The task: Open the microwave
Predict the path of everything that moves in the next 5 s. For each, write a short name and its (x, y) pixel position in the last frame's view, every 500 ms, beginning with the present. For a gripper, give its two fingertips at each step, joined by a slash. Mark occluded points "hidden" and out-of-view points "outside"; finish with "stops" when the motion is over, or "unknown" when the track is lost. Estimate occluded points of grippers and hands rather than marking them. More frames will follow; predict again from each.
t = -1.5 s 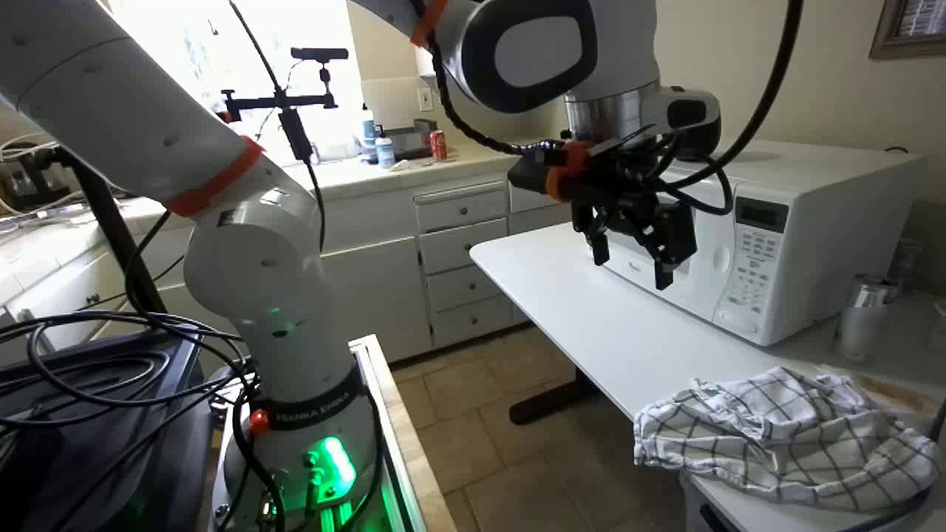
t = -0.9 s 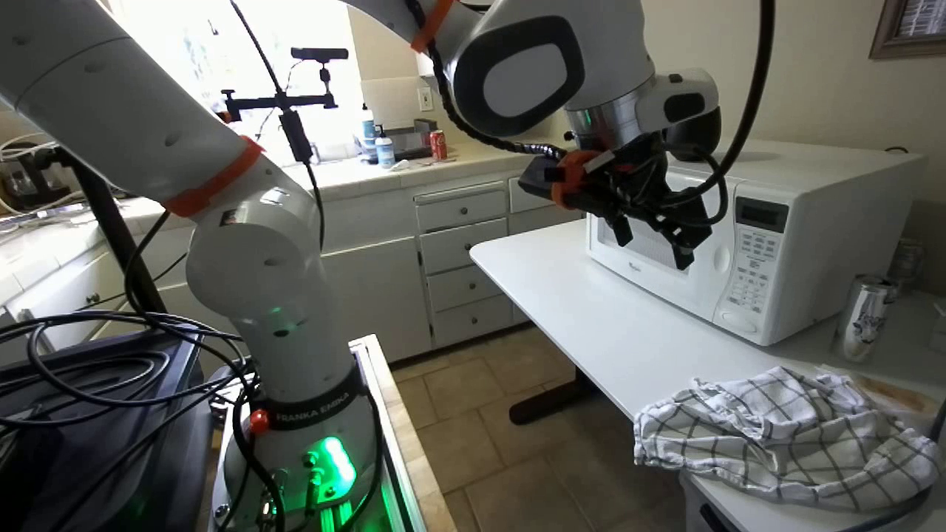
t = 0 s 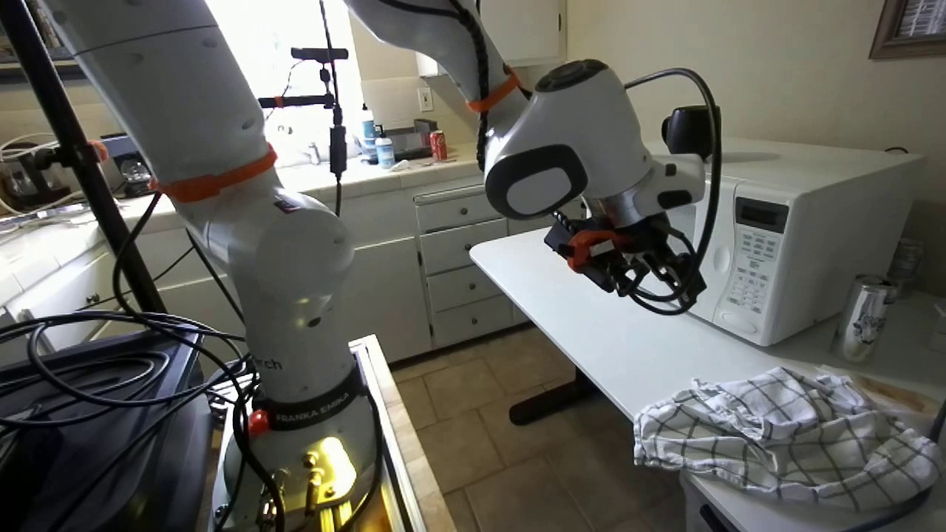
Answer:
gripper: (691, 300)/(646, 273) (701, 324)/(655, 296) (704, 282)/(683, 275) (691, 279)/(691, 279) (710, 310)/(709, 310) (726, 328)/(725, 328) (724, 334)/(723, 334) (729, 324)/(728, 324) (721, 341)/(720, 340) (725, 358)/(724, 358) (728, 358)/(727, 358)

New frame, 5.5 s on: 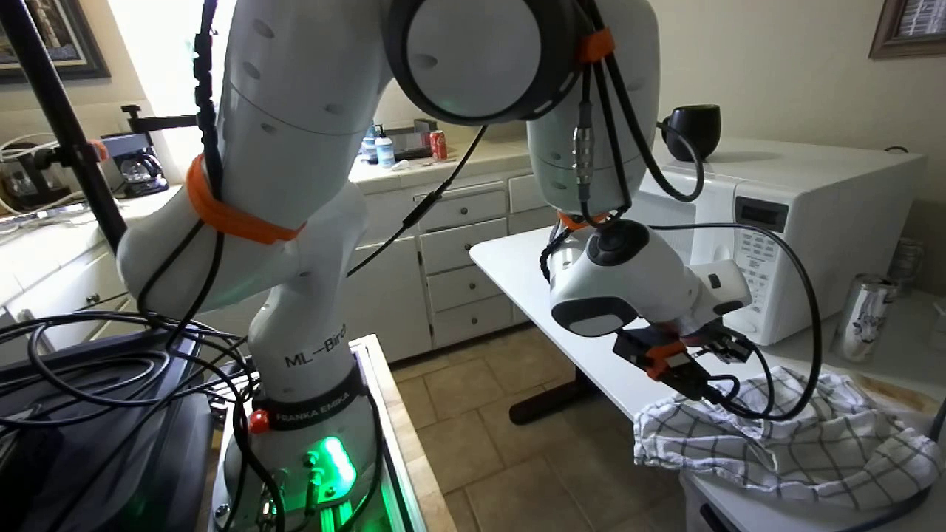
gripper: (728, 358)/(727, 358) (734, 352)/(734, 352) (744, 332)/(744, 331) (736, 337)/(736, 337) (742, 336)/(741, 336) (739, 334)/(738, 334) (739, 333)/(739, 333) (741, 332)/(740, 332) (745, 325)/(744, 325) stops

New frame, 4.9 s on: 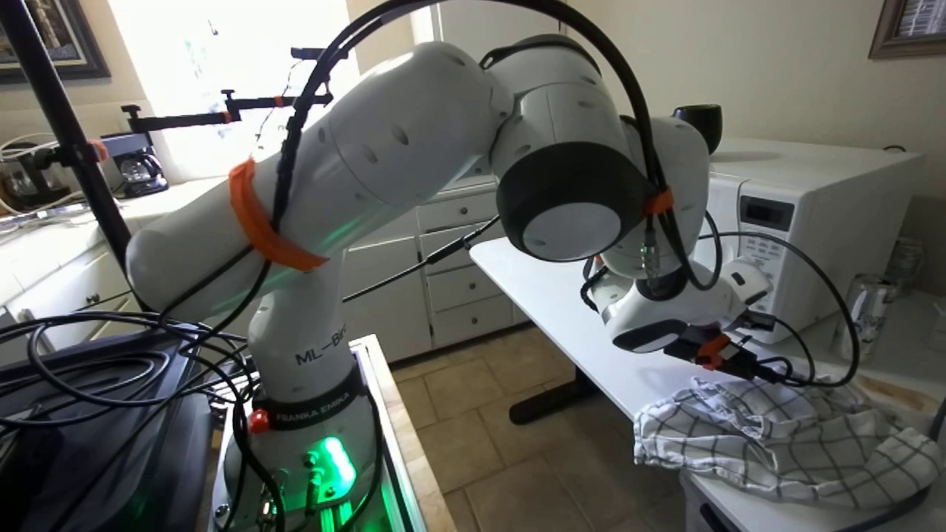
white microwave door: (661, 229) (661, 229) (661, 229) (661, 229) (661, 229) (661, 229) (661, 229) (658, 230) (660, 231) (653, 233) (640, 237)
gripper: (750, 325)/(750, 325) (747, 324)/(747, 324) (721, 321)/(721, 321) (734, 312)/(734, 312) (737, 322)/(736, 321) (737, 322)/(737, 321) (741, 325)/(741, 325) (747, 324)/(747, 324) (757, 324)/(757, 324) (713, 345)/(713, 345) (695, 339)/(694, 339)

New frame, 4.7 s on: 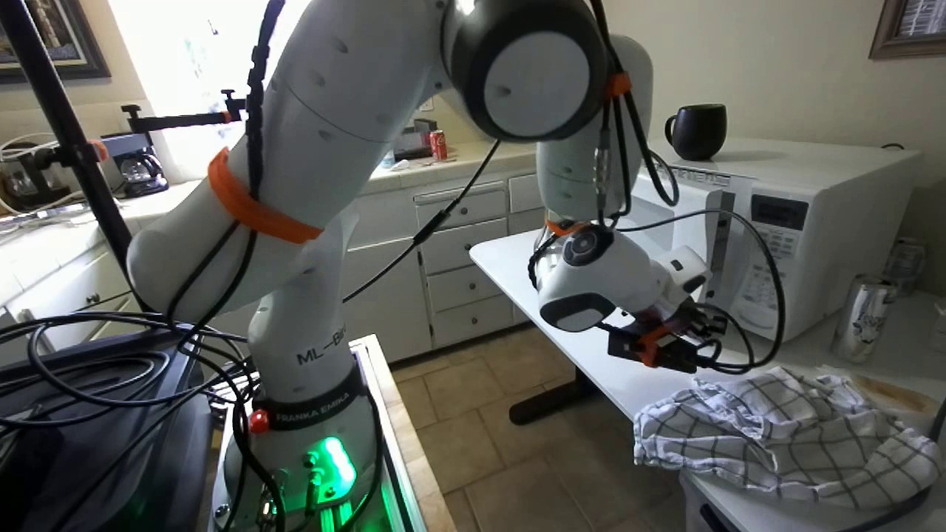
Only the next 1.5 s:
white microwave door: (649, 235) (633, 239) (617, 242) (605, 245)
gripper: (710, 342)/(710, 341) (682, 347)/(682, 347) (648, 314)/(648, 314) (661, 254)/(655, 254)

